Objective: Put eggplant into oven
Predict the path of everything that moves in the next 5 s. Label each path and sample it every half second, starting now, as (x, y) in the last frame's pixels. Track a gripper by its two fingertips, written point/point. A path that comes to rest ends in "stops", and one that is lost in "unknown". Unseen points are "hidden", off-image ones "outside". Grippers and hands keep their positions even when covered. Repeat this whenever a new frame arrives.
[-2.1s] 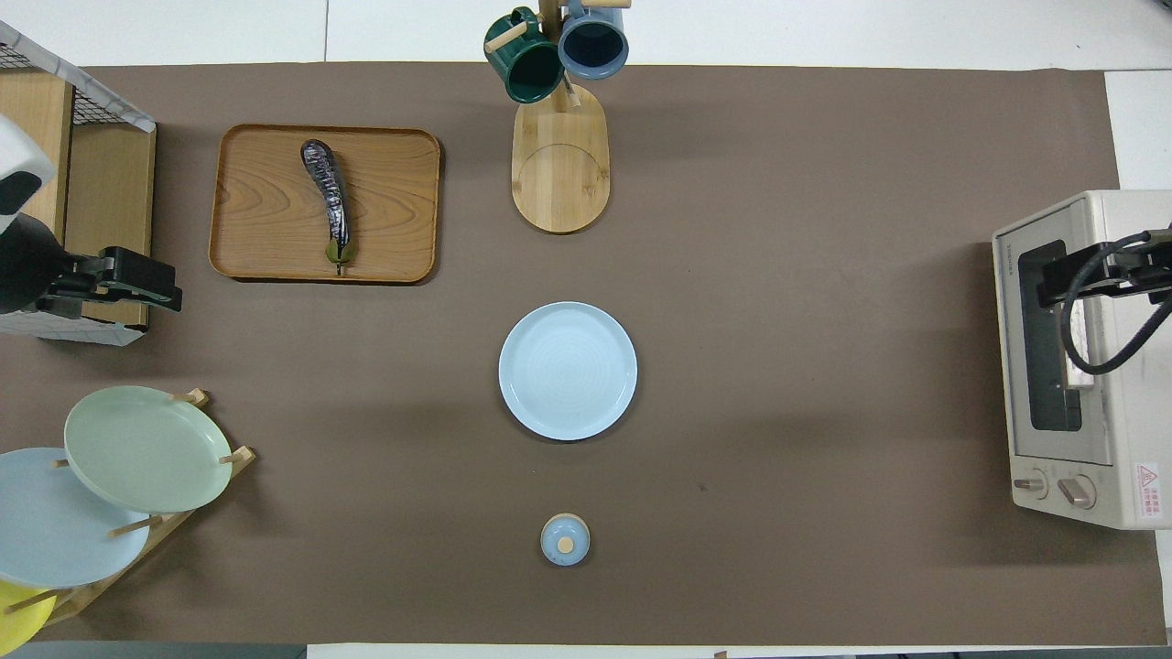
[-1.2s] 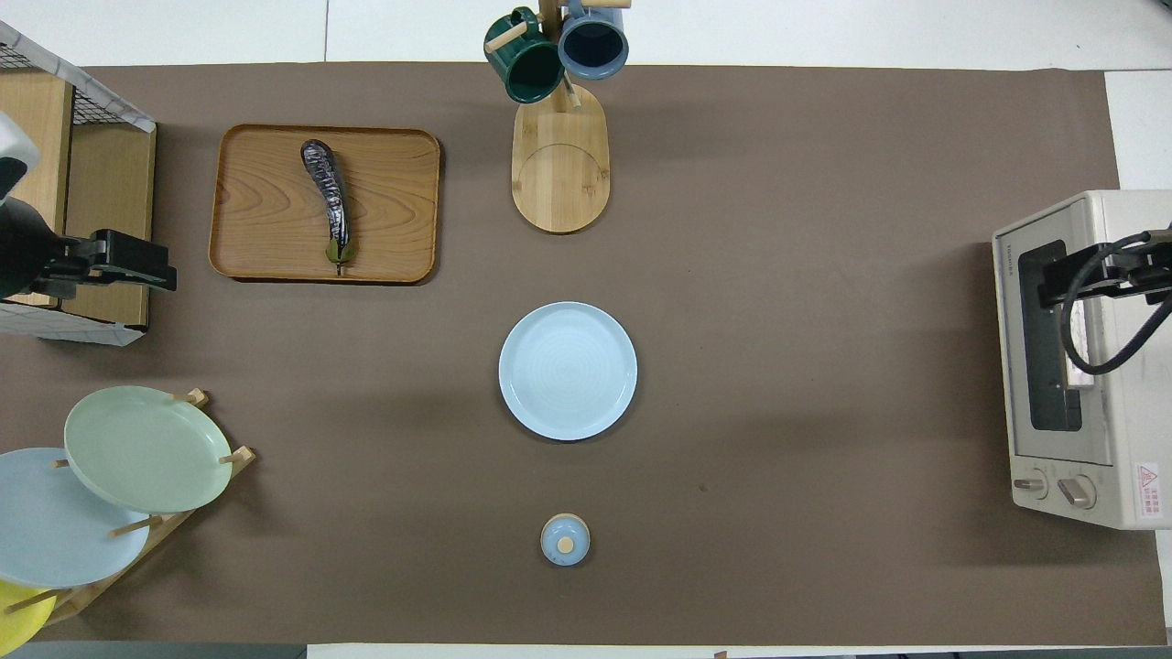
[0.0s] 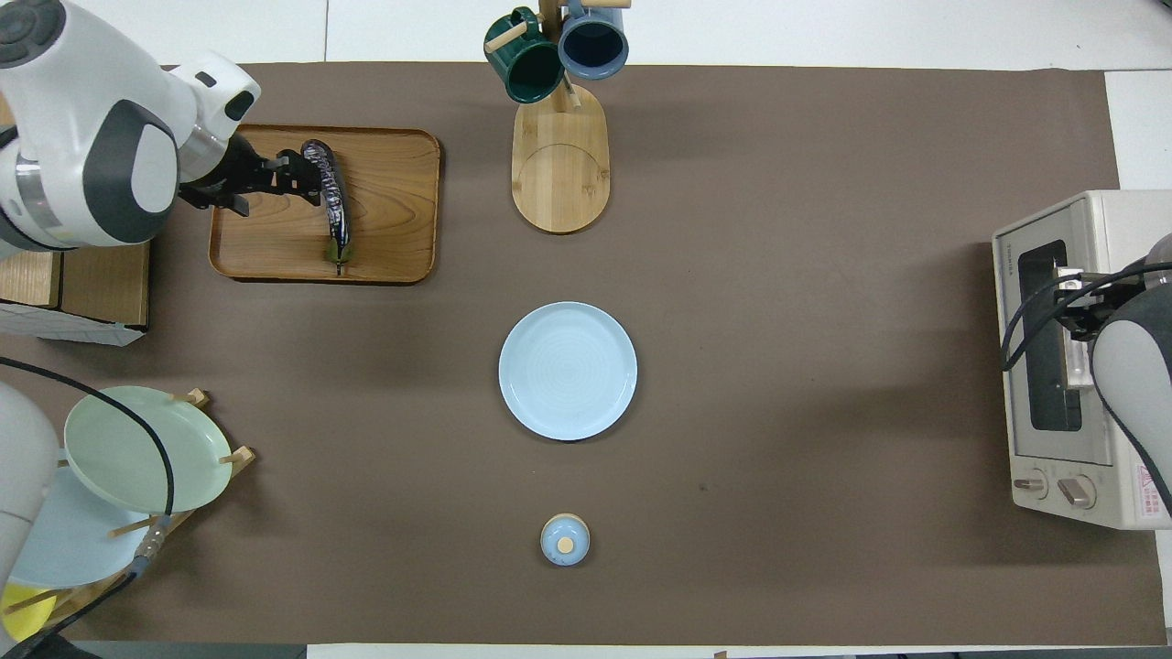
purple eggplant: (330, 200) (330, 200) (330, 200) (330, 200) (330, 200) (333, 197) (378, 214) (503, 293) (550, 347) stops
oven door with glass window: (1051, 337) (1048, 336) (1019, 336) (965, 341) (955, 342) stops
robot's left gripper: (311, 194)/(245, 205) (339, 175)/(277, 188) (358, 190)/(299, 203) (362, 198)/(311, 210) (354, 203)/(321, 211) (344, 200)/(328, 204) (375, 198)/(357, 205) (532, 288)/(514, 294) (562, 340)/(545, 344) (576, 336)/(531, 347) (461, 267)/(388, 283)
robot's right gripper: (1080, 330)/(1079, 330) (1079, 337)/(1078, 337) (1014, 337)/(1014, 337) (899, 334)/(899, 334) (880, 338)/(879, 338) (845, 339)/(844, 339) (838, 311)/(837, 311) (840, 295)/(805, 291) (838, 296)/(802, 292) (830, 298)/(793, 295) (763, 298)/(726, 297)

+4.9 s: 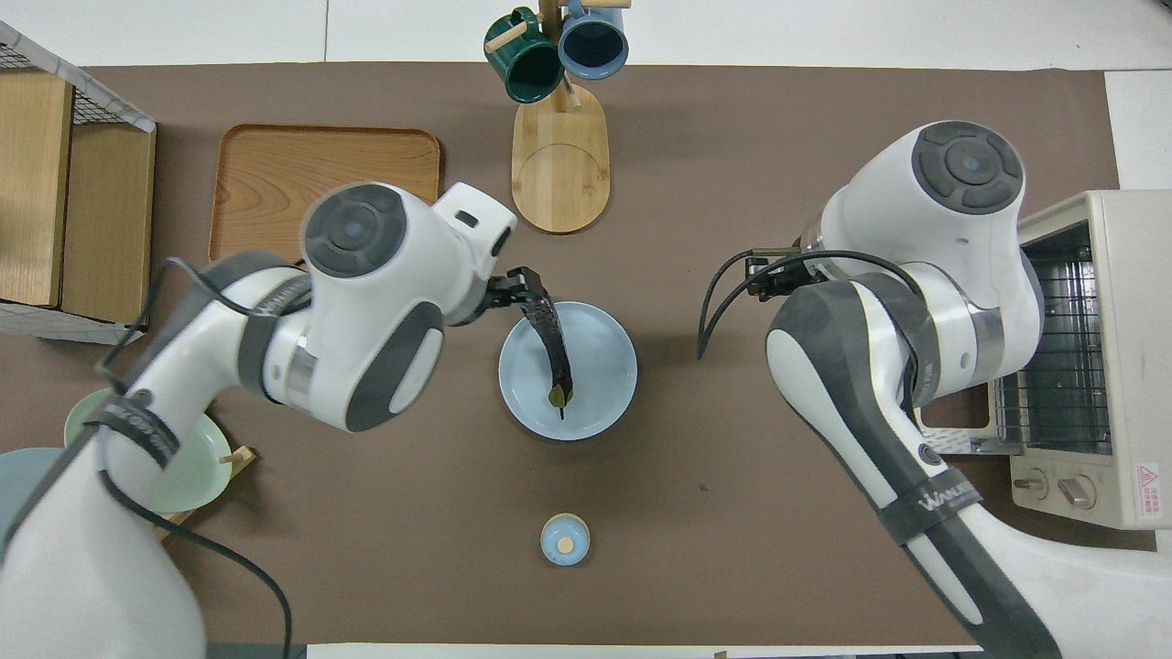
purple eggplant: (551, 350) (551, 350) (551, 350) (550, 350) (559, 352) (631, 345) (792, 309) hidden hidden hidden hidden
light blue plate: (568, 370) (568, 370) (568, 370) (566, 370) (574, 372) (643, 362) (797, 327) (932, 315) hidden hidden (1040, 324)
robot's left gripper: (522, 295)/(453, 312) (312, 231)/(235, 243) (213, 257)/(129, 264) (194, 296)/(107, 304) (166, 298)/(72, 304) (159, 285)/(67, 292) (157, 285)/(65, 292) (160, 286)/(68, 291) (161, 285)/(69, 289) (152, 283)/(59, 288) (151, 283)/(59, 288)
robot's right gripper: (799, 294)/(763, 293) (599, 345)/(571, 343) (493, 378)/(461, 380) (509, 386)/(478, 390) (502, 391)/(499, 392) (548, 381)/(546, 382) (701, 321)/(700, 322) (845, 324)/(843, 324) (967, 317)/(965, 318) (985, 333)/(983, 333) (979, 345)/(957, 349)

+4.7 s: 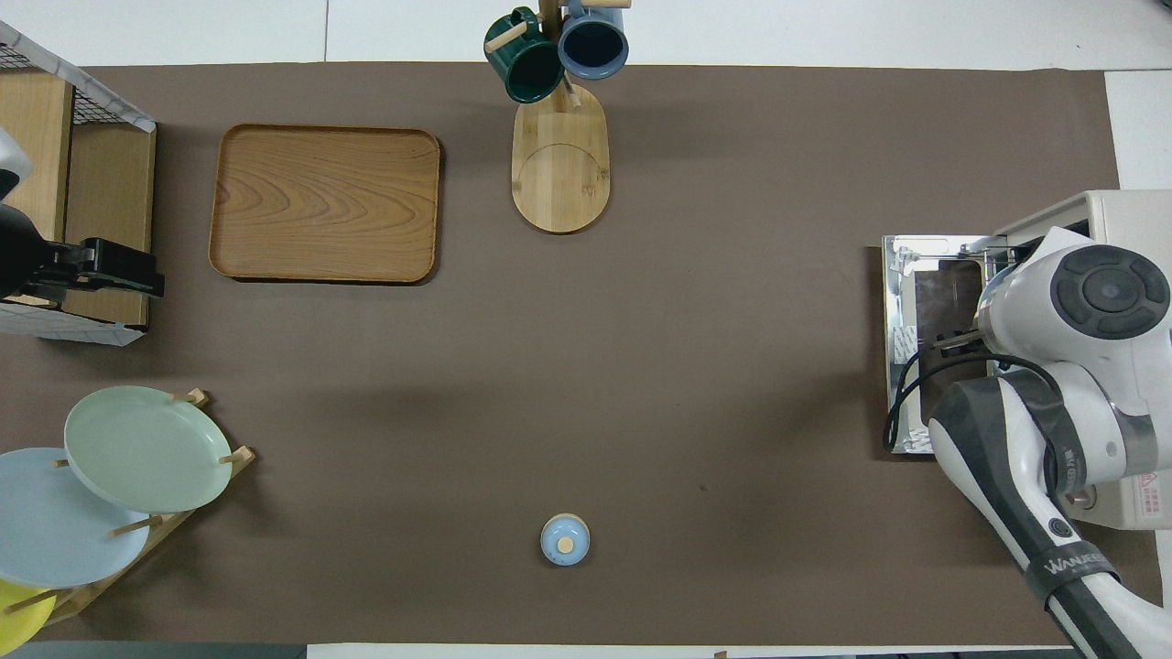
oven door with glass window: (949, 344) (949, 344) (949, 344) (949, 344) (949, 344) (962, 341) (1025, 337) (1051, 337) stops
robot's right gripper: (981, 339)/(979, 339) (995, 339)/(942, 348) (914, 323)/(896, 326) (864, 341)/(863, 341) (876, 343)/(875, 343) (883, 340)/(883, 340) (1005, 307)/(1005, 307) (1102, 285)/(1101, 285) (1127, 266)/(1067, 280) (1116, 266)/(1018, 284) (1122, 297)/(1022, 311)

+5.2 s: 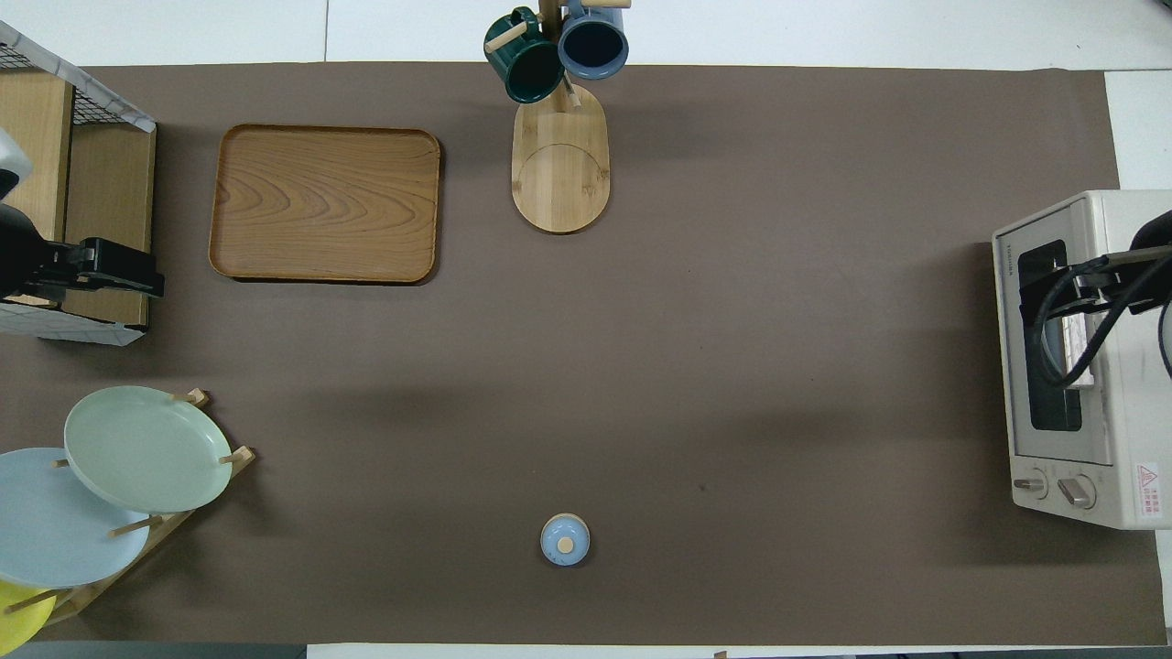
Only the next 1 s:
robot's right gripper: (1130, 302)/(1031, 314) (1150, 297)/(1048, 302) (1164, 297)/(1061, 301)

